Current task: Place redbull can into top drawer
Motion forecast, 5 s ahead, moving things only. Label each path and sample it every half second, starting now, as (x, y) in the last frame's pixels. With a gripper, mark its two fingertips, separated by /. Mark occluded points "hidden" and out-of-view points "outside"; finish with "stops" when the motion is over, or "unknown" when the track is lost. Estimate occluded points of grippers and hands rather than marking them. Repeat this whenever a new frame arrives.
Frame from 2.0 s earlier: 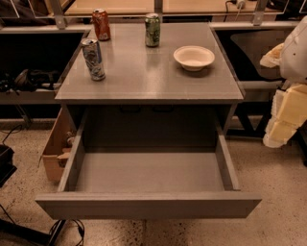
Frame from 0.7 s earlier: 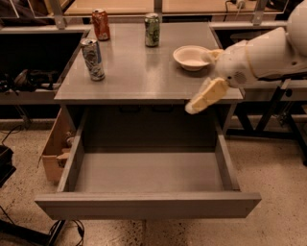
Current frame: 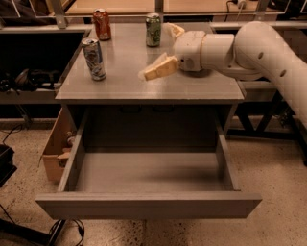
silver and blue Red Bull can: (94, 60) (94, 60) (94, 60) (94, 60) (94, 60) (92, 60) (87, 60) (86, 61) (84, 58) (85, 58) (92, 67)
robot gripper: (141, 76)/(166, 26) (138, 73)/(162, 26) (124, 70)/(148, 26) (104, 67)/(129, 27) (88, 69)/(115, 34) (76, 67)/(101, 40) (65, 55)/(83, 41) (69, 51)/(84, 41) (67, 49)/(84, 38) (67, 48)/(87, 37) (73, 56)/(95, 45)

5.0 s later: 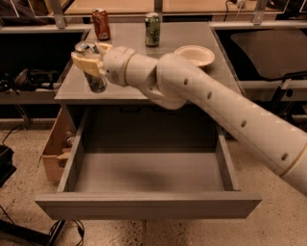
silver and blue Red Bull can: (92, 67) (95, 112) (99, 131) (101, 131) (103, 136) (104, 142) (104, 143) (104, 144) (106, 149) stops
robot gripper: (73, 56)/(95, 45) (78, 104)/(98, 91) (82, 127)/(98, 111) (84, 129)/(98, 111) (88, 135)/(100, 118) (90, 141)/(101, 125) (90, 141)/(101, 126) (89, 143)/(100, 127) (87, 151)/(96, 126) (90, 165)/(107, 118) (93, 170)/(111, 121)

